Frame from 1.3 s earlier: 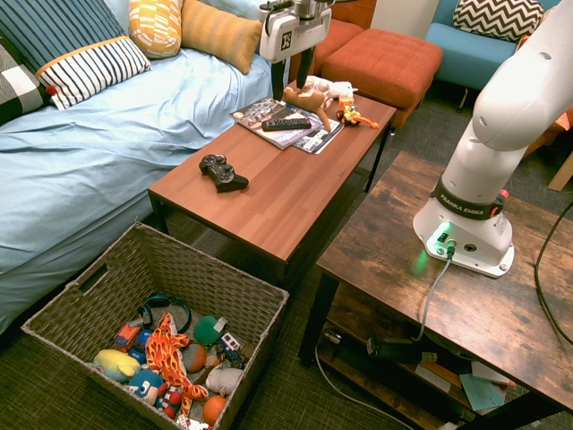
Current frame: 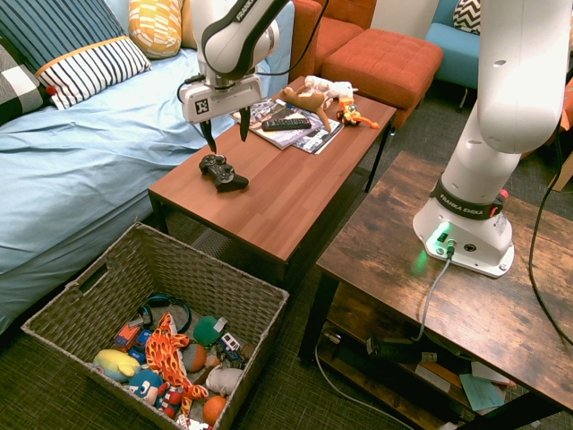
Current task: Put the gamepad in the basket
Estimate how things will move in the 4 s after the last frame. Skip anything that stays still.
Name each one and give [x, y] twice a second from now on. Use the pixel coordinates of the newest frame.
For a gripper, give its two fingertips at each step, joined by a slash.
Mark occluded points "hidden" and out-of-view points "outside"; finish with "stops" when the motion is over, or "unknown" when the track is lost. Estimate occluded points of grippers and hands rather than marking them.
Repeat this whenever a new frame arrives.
black gamepad: [223, 174] [223, 174] [223, 174] [223, 174] [215, 167] [196, 173] [180, 221] [164, 269] [157, 305]
gripper: [244, 136]/[217, 146] [233, 150]/[208, 161] [233, 163]/[210, 175] [233, 167]/[210, 179] [227, 167]/[213, 174] [192, 153]/[178, 164] [169, 199]/[156, 215] [163, 266]/[151, 281] [156, 295]/[143, 311]

